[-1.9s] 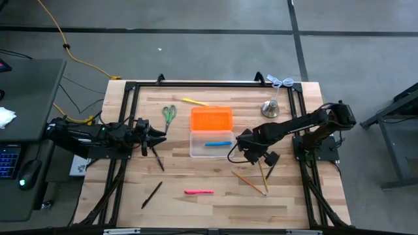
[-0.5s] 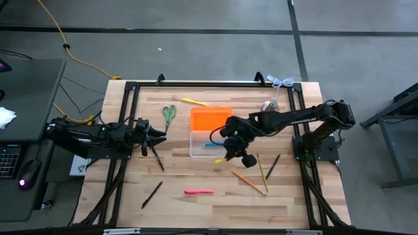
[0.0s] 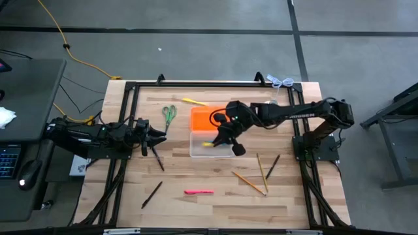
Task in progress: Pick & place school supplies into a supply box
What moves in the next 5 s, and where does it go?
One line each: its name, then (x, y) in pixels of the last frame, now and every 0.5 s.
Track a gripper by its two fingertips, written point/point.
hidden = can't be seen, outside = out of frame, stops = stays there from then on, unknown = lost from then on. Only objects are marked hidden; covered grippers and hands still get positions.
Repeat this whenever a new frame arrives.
yellow highlighter: (216, 145) (207, 131) (207, 125) (216, 130) (222, 136) (222, 135) (208, 131) (209, 125) (211, 124) (215, 131) (217, 137)
robot's right gripper: (213, 145)/(213, 145) (206, 131)/(206, 131) (209, 129)/(209, 129) (220, 134)/(220, 134) (224, 138)/(224, 138) (224, 137)/(223, 137) (211, 134)/(210, 134) (206, 126)/(206, 125) (209, 122)/(209, 122) (214, 131)/(214, 131) (214, 142)/(214, 141)

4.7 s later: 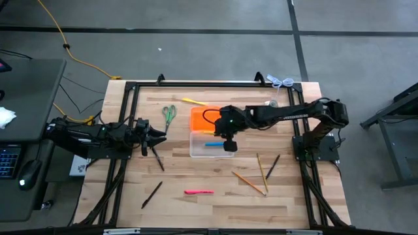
yellow highlighter: (217, 133) (217, 140) (217, 146) (218, 147) (218, 148) (218, 148) (218, 149) (217, 151) (217, 154) stops
robot's right gripper: (214, 136)/(214, 136) (215, 144)/(215, 144) (217, 148)/(217, 148) (218, 149)/(218, 148) (219, 149)/(218, 149) (218, 150)/(218, 149) (218, 150)/(218, 150) (218, 151)/(218, 149) (215, 150)/(215, 147) (209, 147)/(208, 144) (209, 145)/(208, 142)

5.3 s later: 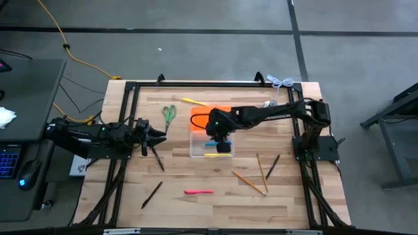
robot's left gripper: (166, 134)/(166, 139) (166, 131)/(166, 136) (165, 129)/(166, 134) (165, 128)/(166, 133) (165, 128)/(166, 133) (165, 126)/(166, 131) (163, 123)/(165, 127) (161, 117)/(164, 121) (164, 114)/(168, 118) (168, 107)/(173, 112) (170, 108)/(176, 110)
robot's right gripper: (210, 140)/(210, 137) (211, 135)/(211, 131) (216, 129)/(216, 126) (223, 130)/(223, 126) (228, 126)/(228, 123) (241, 127)/(241, 123) (250, 129)/(250, 126) (253, 132)/(253, 129) (254, 133)/(254, 130) stops

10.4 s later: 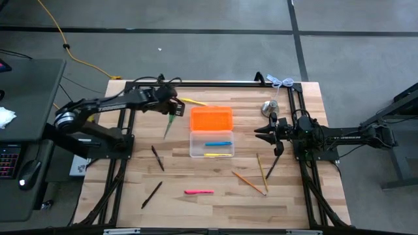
green-handled scissors: (172, 117) (181, 107) (185, 103) (178, 100) (169, 99) (168, 99) (178, 96) (186, 94) (188, 95) (193, 107) (201, 122)
robot's left gripper: (174, 108)/(177, 109) (183, 97)/(185, 97) (190, 94)/(189, 95) (180, 92)/(177, 94) (168, 91)/(164, 94) (167, 91)/(163, 94) (182, 83)/(179, 84) (189, 83)/(188, 83) (189, 82)/(188, 82) (194, 99)/(194, 100) (206, 117)/(207, 119)

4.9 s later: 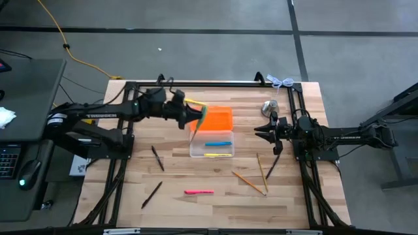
green-handled scissors: (200, 121) (206, 124) (212, 126) (216, 131) (217, 139) (215, 142) (215, 144) stops
robot's left gripper: (204, 115)/(204, 116) (214, 121)/(215, 124) (221, 122)/(222, 126) (226, 129)/(226, 132) (225, 138)/(224, 141) (223, 140)/(222, 143) (223, 141)/(223, 144) (222, 142)/(222, 146) (224, 144)/(223, 147) stops

